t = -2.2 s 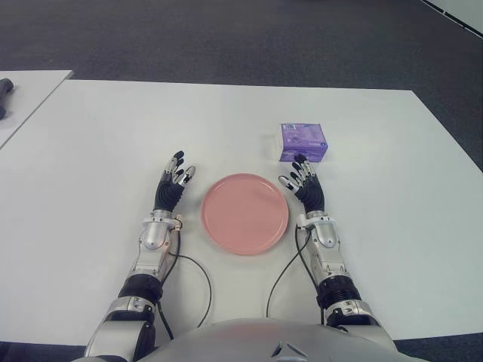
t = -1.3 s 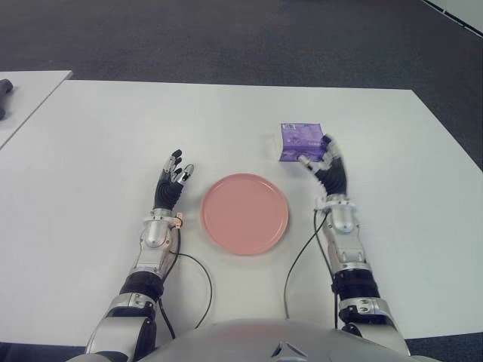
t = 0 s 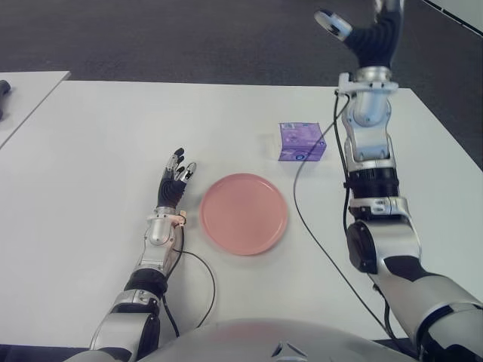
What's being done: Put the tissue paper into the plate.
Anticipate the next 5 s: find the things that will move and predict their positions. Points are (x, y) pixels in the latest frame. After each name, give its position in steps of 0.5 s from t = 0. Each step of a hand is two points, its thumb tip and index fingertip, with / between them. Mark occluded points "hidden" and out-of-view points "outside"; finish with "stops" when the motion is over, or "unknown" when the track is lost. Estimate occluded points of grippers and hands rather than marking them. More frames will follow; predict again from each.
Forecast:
right robot hand: (317, 14)/(377, 0) (297, 35)/(333, 1) (274, 88)/(287, 51) (251, 130)/(256, 98) (260, 134)/(266, 104) (268, 137)/(275, 108) (272, 132)/(281, 103) (276, 136)/(285, 108) (289, 141)/(299, 114) (295, 144)/(308, 119) (299, 153)/(311, 126)

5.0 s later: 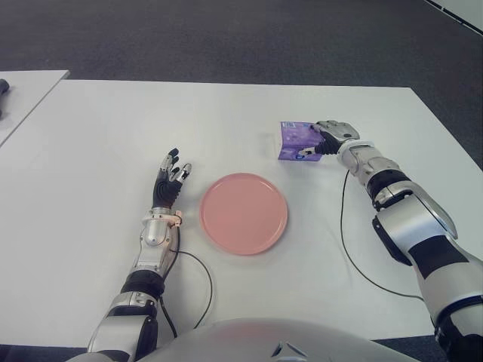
purple tissue pack: (301, 142) (299, 142) (292, 142) (286, 143) (285, 146) stops
right robot hand: (299, 153)/(311, 127) (296, 156)/(308, 129) (289, 157)/(300, 129) (285, 159)/(294, 129) (297, 167)/(294, 133) (317, 173)/(304, 136) (330, 177)/(314, 141) (338, 184)/(321, 148) (343, 186)/(327, 149) (312, 153)/(300, 112) (292, 144)/(282, 101)

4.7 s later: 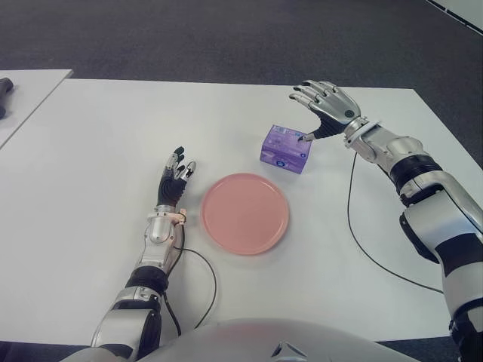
purple tissue pack: (286, 149) (286, 149) (286, 149) (286, 149) (286, 149) (289, 150) (295, 152) (302, 155) (311, 159) (314, 160) (317, 161)
right robot hand: (299, 140)/(289, 97) (287, 147)/(277, 104) (276, 153)/(266, 111) (267, 161)/(257, 118) (270, 175)/(262, 135) (274, 179)/(266, 140) (276, 179)/(272, 140) (280, 180)/(279, 142) (290, 184)/(289, 145) (293, 185)/(291, 147) (295, 187)/(294, 148)

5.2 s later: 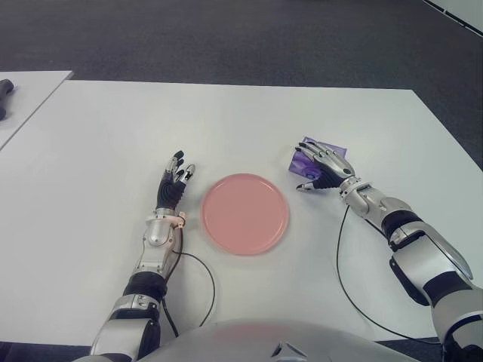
right robot hand: (297, 188)/(295, 149) (296, 188)/(295, 149) (304, 170)/(308, 124) (332, 109)/(368, 49) (319, 124)/(351, 64) (314, 135)/(339, 80) (305, 155)/(318, 107) (300, 166)/(308, 124) (300, 176)/(302, 136) (301, 179)/(303, 140) (302, 184)/(304, 145)

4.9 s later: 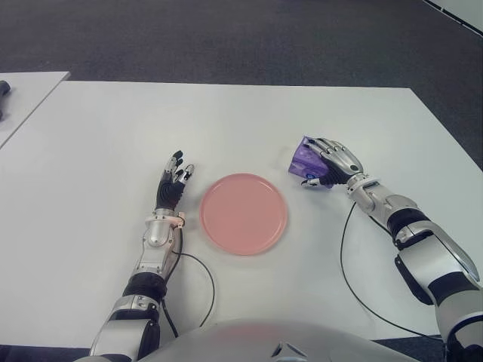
purple tissue pack: (318, 162) (320, 163) (321, 163) (315, 162) (312, 163) (311, 164) (310, 164) (303, 164) (286, 140) (262, 141) (265, 138)
right robot hand: (302, 184)/(303, 145) (304, 183)/(307, 145) (303, 180)/(310, 143) (296, 175)/(310, 142) (294, 176)/(306, 144) (293, 177)/(303, 146) (293, 178)/(302, 147) (287, 173)/(298, 143) (275, 149)/(292, 118) (269, 136)/(289, 102) (251, 148)/(268, 110)

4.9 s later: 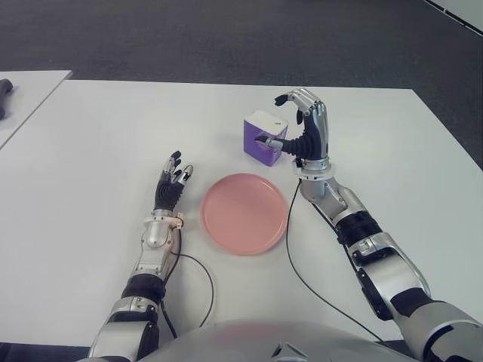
right robot hand: (256, 139)/(275, 102) (232, 185)/(239, 143) (240, 171)/(249, 131) (246, 155)/(255, 106) (250, 140)/(263, 83) (246, 135)/(263, 79) (243, 136)/(261, 87) (246, 137)/(264, 94) (249, 137)/(267, 100) (257, 139)/(278, 106) (263, 138)/(289, 110)

